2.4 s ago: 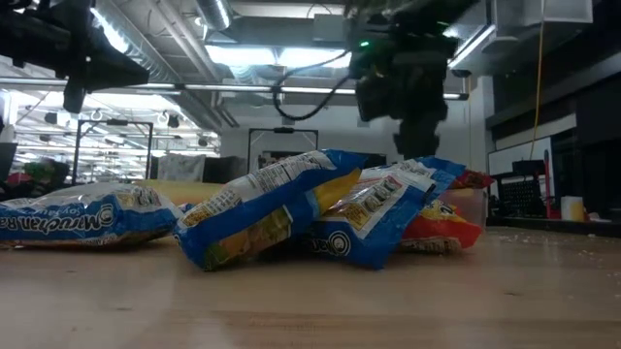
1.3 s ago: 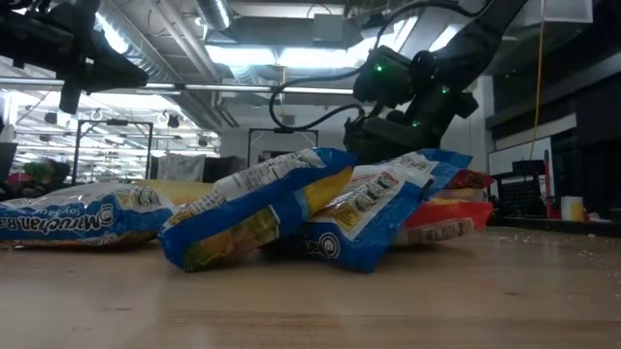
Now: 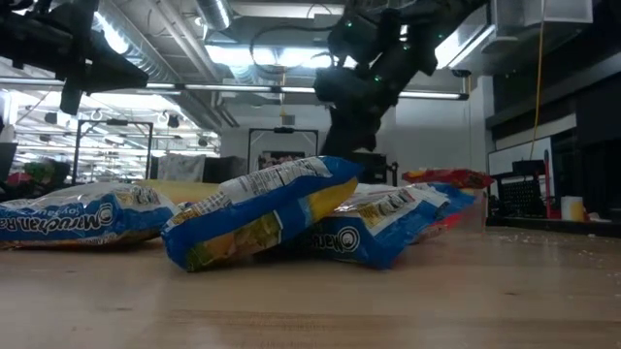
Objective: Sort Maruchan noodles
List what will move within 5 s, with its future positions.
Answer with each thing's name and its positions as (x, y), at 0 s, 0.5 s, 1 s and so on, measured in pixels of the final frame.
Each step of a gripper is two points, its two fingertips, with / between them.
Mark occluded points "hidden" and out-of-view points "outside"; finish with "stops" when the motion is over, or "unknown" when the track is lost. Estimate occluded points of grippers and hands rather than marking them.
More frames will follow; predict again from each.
orange ramen packet: (401, 219) (400, 219) (399, 219) (399, 219) (399, 219) (396, 218) (391, 216) (360, 193) (301, 150) (251, 119) (201, 135)
blue soy sauce ramen packet: (260, 212) (260, 212) (260, 212) (260, 212) (260, 212) (258, 212) (253, 212) (233, 211) (224, 210) stops
robot's right gripper: (321, 166)/(322, 167) (398, 168)/(409, 174) (394, 161)/(412, 183) (360, 192)/(379, 212) (356, 197)/(375, 218) (347, 208)/(367, 227) (358, 220)/(361, 223) (324, 187)/(324, 187) (282, 114)/(282, 114) (247, 79)/(247, 79) (198, 87)/(198, 87)

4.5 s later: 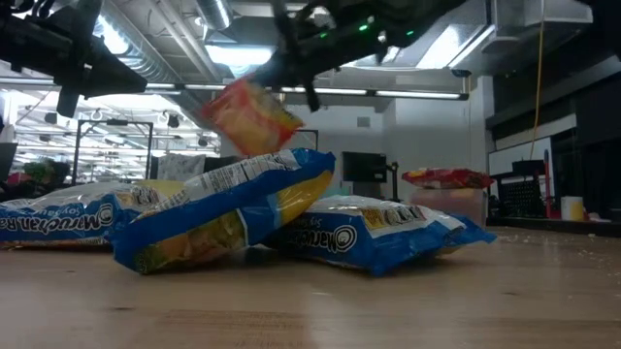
orange ramen packet: (251, 119) (201, 135) (184, 143) (180, 155) (178, 162) (180, 168) (181, 175) (182, 184) stops
robot's right gripper: (247, 79)/(247, 79) (198, 87)/(198, 87) (190, 104)/(190, 104) (185, 118)/(185, 118) (179, 122)/(179, 122) (189, 132)/(189, 132) (198, 134)/(202, 138) (197, 129)/(208, 142) (323, 107)/(326, 126) (460, 113)/(456, 129) (332, 132)/(344, 151)

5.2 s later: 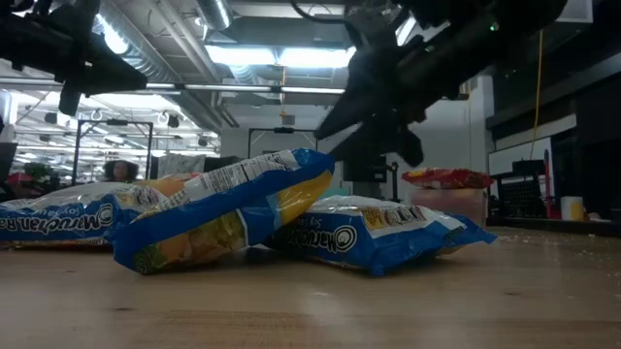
blue soy sauce ramen packet: (224, 210) (224, 210) (224, 208) (229, 173) (181, 219) (181, 219) (181, 219) (181, 219) (176, 220) (163, 215) (156, 180)
blue soy sauce ramen packet: (367, 234) (367, 234) (368, 233) (382, 224) (381, 236) (381, 236) (381, 236) (381, 236) (381, 236) (379, 237) (375, 235)
robot's right gripper: (316, 139)/(328, 158) (273, 155)/(304, 194) (244, 176)/(283, 218) (259, 210)/(272, 223) (223, 159)/(223, 159) (251, 69)/(253, 87) (325, 88)/(304, 81) (360, 183)/(274, 136) (314, 254)/(248, 193) (238, 248)/(206, 183) (214, 198)/(210, 183)

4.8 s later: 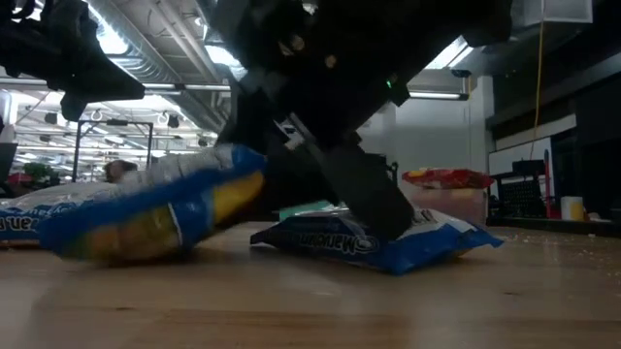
blue soy sauce ramen packet: (157, 206) (166, 142) (222, 95) (287, 111) (305, 139) (317, 163) (311, 175) (315, 185) (315, 190) (315, 195) (315, 198)
blue soy sauce ramen packet: (73, 214) (62, 211) stops
robot's right gripper: (223, 225)/(210, 192) (198, 152)/(200, 139) (237, 77)/(238, 85) (292, 97)/(293, 104) (323, 138)/(326, 145) (317, 152)/(321, 159) (310, 170)/(314, 177) (312, 178)/(320, 187) (308, 168)/(321, 178) (319, 161)/(330, 162) (319, 180)/(325, 180)

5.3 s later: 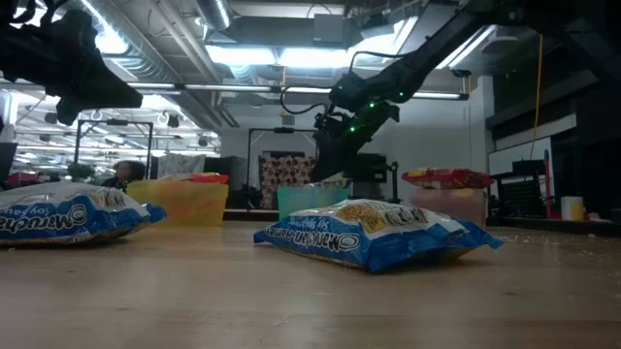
blue soy sauce ramen packet: (375, 235) (375, 235) (375, 235) (375, 235) (375, 235) (375, 235) (375, 235) (375, 235) (375, 235) (364, 231) (355, 224)
robot's right gripper: (310, 178)/(314, 179) (311, 168)/(316, 167) (308, 185)/(312, 185) (310, 178)/(314, 178) (332, 181)/(336, 180) (319, 195)/(322, 194) (356, 122)/(358, 131) (450, 32)/(451, 45) (372, 131)/(394, 150) (336, 218)/(367, 237) (326, 224)/(343, 239)

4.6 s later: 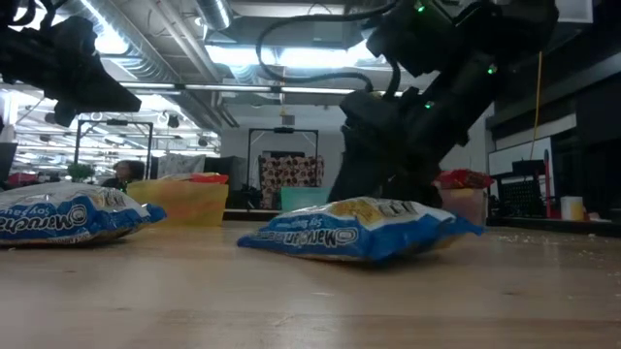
blue soy sauce ramen packet: (361, 230) (353, 222) (328, 222) (331, 173) (343, 127) (351, 146) (343, 162) (334, 176) (326, 184) (329, 188) (329, 188)
robot's right gripper: (329, 219)/(359, 240) (327, 225)/(338, 236) (314, 214)/(314, 214) (308, 139)/(308, 139) (332, 96)/(332, 96) (339, 124)/(339, 124) (336, 137)/(336, 137) (326, 152)/(327, 151) (287, 139)/(295, 133) (324, 161)/(341, 158) (332, 173)/(349, 182)

